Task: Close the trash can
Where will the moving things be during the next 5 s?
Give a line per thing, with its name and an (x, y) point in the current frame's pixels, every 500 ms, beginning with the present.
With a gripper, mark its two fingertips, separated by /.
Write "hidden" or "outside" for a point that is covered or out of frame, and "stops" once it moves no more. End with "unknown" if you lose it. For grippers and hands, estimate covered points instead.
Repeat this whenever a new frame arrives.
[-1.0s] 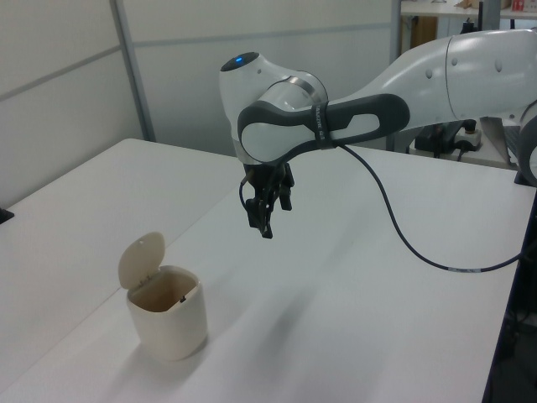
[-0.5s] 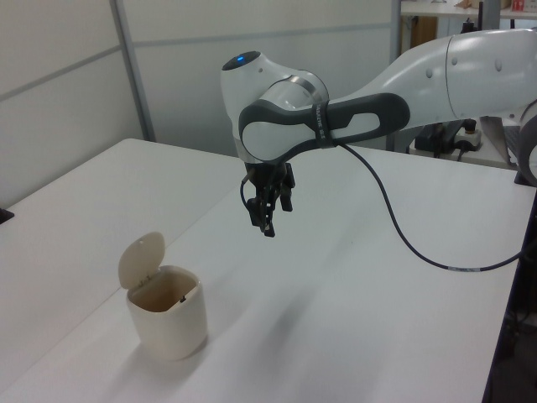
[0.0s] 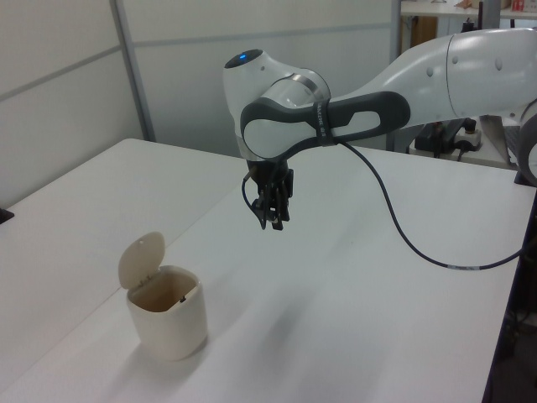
small cream trash can with hinged lid: (164, 301) (164, 301) (164, 301) (164, 301) (164, 301) (164, 301) (166, 304) (169, 310) stops
gripper: (286, 219)/(278, 229) (282, 224)/(282, 224) (278, 225)/(278, 225) (218, 188)/(218, 188) (166, 187)/(166, 188) (145, 229)/(145, 229) (141, 249)/(141, 249) (170, 289)/(169, 289) (174, 291)/(174, 291) (206, 238)/(205, 239) (282, 183)/(271, 196)

